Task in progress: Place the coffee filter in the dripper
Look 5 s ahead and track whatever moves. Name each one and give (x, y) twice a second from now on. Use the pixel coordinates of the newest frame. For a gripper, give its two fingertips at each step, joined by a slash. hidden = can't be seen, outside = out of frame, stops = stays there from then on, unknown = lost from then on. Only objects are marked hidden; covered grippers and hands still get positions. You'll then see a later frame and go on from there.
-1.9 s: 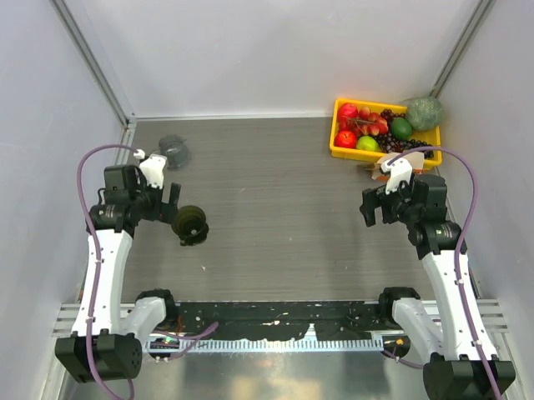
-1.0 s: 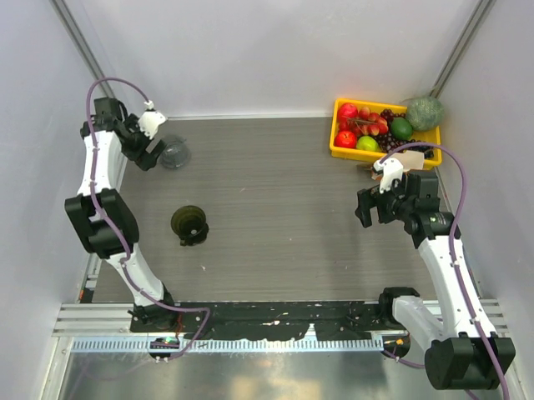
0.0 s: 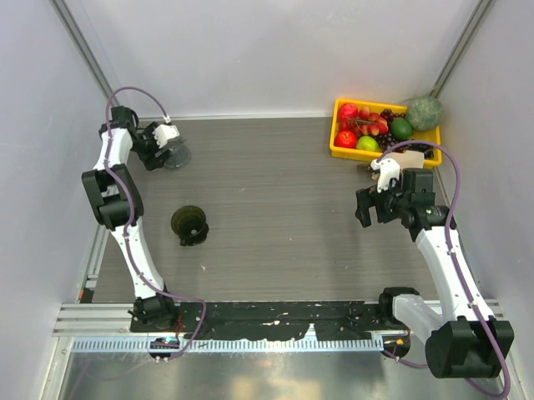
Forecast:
clear glass carafe: (174, 152) (184, 158) (235, 176) (262, 199) (270, 214) stops
dark green coffee dripper: (189, 225) (189, 225) (189, 225) (189, 225) (189, 225) (189, 225) (189, 225) (189, 225) (193, 220) (197, 214) (202, 211)
robot's left gripper: (156, 148)/(164, 165) (171, 159)/(172, 162) (218, 175)/(219, 178) (250, 199)/(250, 202) (256, 211)/(257, 215) (251, 199)/(255, 221) (185, 214)/(204, 235) (167, 249)/(189, 266) (176, 236)/(190, 243) (180, 223)/(191, 229) (188, 222)/(194, 226)

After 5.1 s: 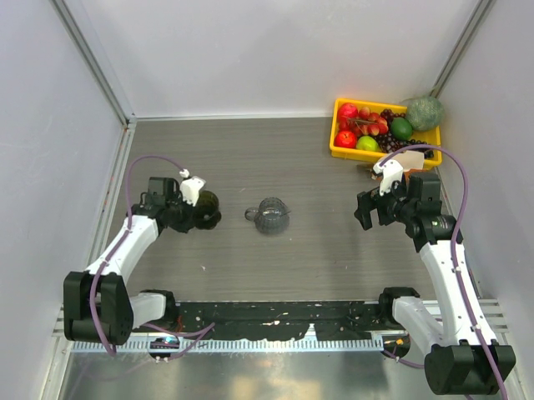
dark green coffee dripper: (203, 210) (214, 191) (230, 196) (235, 189) (255, 197) (268, 204) (271, 202) stops
robot's left gripper: (191, 223)/(192, 224) (200, 204)/(201, 205) (215, 206)/(216, 207) (213, 208)/(214, 210) (243, 206)/(243, 209) (250, 200)/(251, 203) (253, 201)/(253, 203) (254, 201)/(254, 204) (254, 197)/(255, 208) (243, 186)/(249, 214) (211, 188)/(231, 213)
robot's right gripper: (356, 214)/(382, 201) (356, 214)/(381, 201) (356, 214)/(381, 202) (356, 214)/(381, 202) (356, 214)/(381, 202) (356, 214)/(381, 202) (356, 214)/(381, 202) (356, 214)/(380, 202) (356, 214)/(380, 202) (356, 214)/(381, 202) (365, 195)/(392, 175)

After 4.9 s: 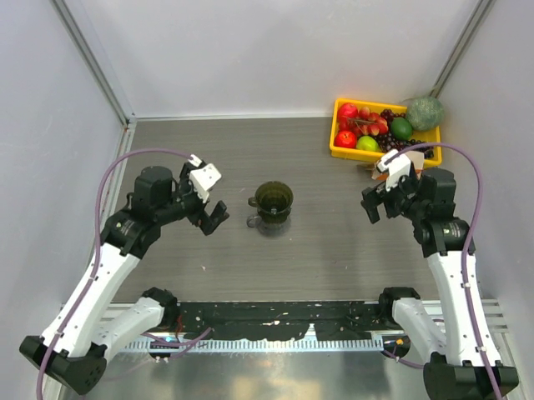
brown paper coffee filter: (395, 162) (395, 162) (395, 162) (395, 162) (395, 162) hidden (377, 114) (338, 148) (322, 161) hidden hidden
robot's left gripper: (210, 188)/(230, 213) (219, 193)/(237, 217) (225, 195)/(241, 220) (226, 195)/(242, 220) (228, 193)/(243, 217) (221, 186)/(240, 209) (220, 147)/(243, 176) (280, 155)/(294, 194) (312, 158)/(320, 192) (319, 156)/(326, 177) (318, 166)/(318, 166)
robot's right gripper: (363, 202)/(389, 185) (358, 167)/(375, 141) (359, 170)/(367, 148) (362, 163)/(365, 152) (365, 160)/(365, 159) (377, 122)/(377, 121) (391, 111)/(392, 111) (352, 143)/(352, 143) (329, 157)/(330, 157) (326, 158)/(326, 159) (330, 137)/(336, 157)

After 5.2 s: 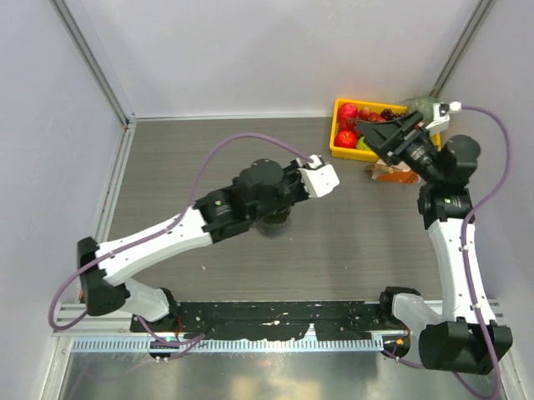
brown paper coffee filter: hidden hidden hidden (293, 211) (293, 208) (294, 210) (293, 213) (290, 217) (289, 209) (288, 199) (291, 203)
robot's left gripper: (315, 170)/(315, 170) (294, 191)/(294, 191) (302, 209)/(302, 209) (303, 208)/(303, 208) (274, 197)/(278, 219) (287, 204)/(288, 219) (290, 212)/(290, 212) (289, 216)/(289, 216) (290, 216)/(290, 216) (293, 210)/(293, 210) (295, 213)/(295, 213)
robot's right gripper: (357, 127)/(363, 139) (340, 214)/(352, 174) (308, 225)/(307, 186) (300, 211)/(300, 202) (300, 208)/(300, 207) (298, 212)/(298, 211) (297, 213)/(297, 212) (300, 216)/(298, 196) (294, 204)/(294, 204) (293, 212)/(293, 211) (293, 210)/(293, 209)

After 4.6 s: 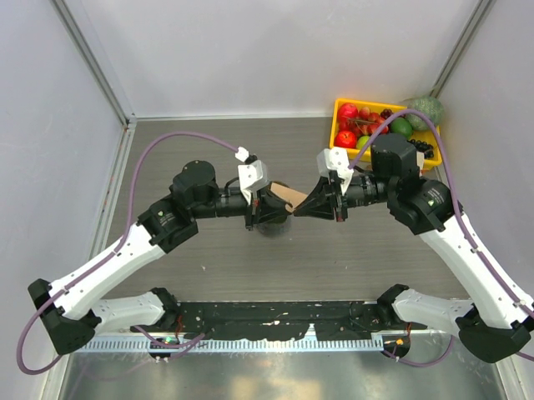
brown paper coffee filter: (288, 198) (292, 204) (297, 211) (299, 216) (295, 216) (291, 211) (289, 201) (292, 208) (293, 215) (293, 224) (295, 229)
robot's left gripper: (292, 208)/(292, 208) (295, 216)/(295, 216) (292, 212)/(292, 212) (294, 221)/(294, 221) (284, 212)/(286, 219) (287, 214)/(287, 214) (289, 206)/(289, 206) (288, 213)/(288, 213) (271, 208)/(273, 223) (285, 224)/(286, 229) (288, 224)/(288, 224)
robot's right gripper: (293, 213)/(293, 212) (292, 208)/(292, 207) (291, 212)/(291, 211) (291, 208)/(291, 208) (292, 205)/(292, 205) (292, 206)/(292, 205) (292, 209)/(292, 209) (292, 204)/(292, 203) (297, 212)/(297, 212) (296, 220)/(296, 219) (296, 225)/(296, 224)

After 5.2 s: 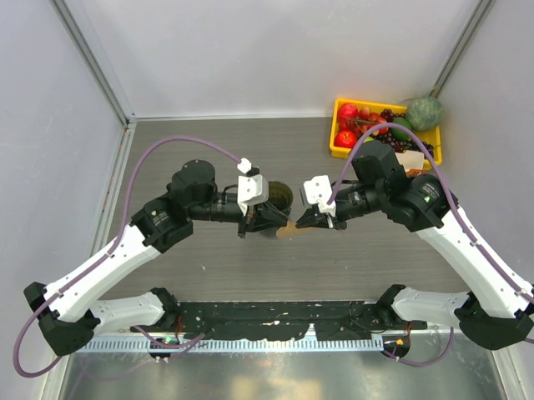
brown paper coffee filter: (295, 229) (295, 229) (293, 232) (293, 233) (293, 230) (291, 224) (290, 223) (290, 215) stops
robot's left gripper: (288, 222)/(288, 223) (289, 216)/(289, 222) (291, 222)/(291, 226) (290, 220)/(291, 232) (288, 220)/(290, 230) (284, 224)/(285, 228) (291, 221)/(291, 221) (287, 212)/(287, 212) (286, 209)/(287, 214) (288, 201)/(289, 209) (289, 209)/(290, 217)
robot's right gripper: (296, 225)/(296, 225) (296, 226)/(296, 225) (295, 226)/(295, 226) (294, 224)/(294, 223) (293, 221)/(292, 220) (292, 215)/(292, 215) (290, 216)/(290, 215) (298, 233)/(295, 199) (297, 221)/(297, 220) (296, 226)/(296, 226) (297, 227)/(296, 226)

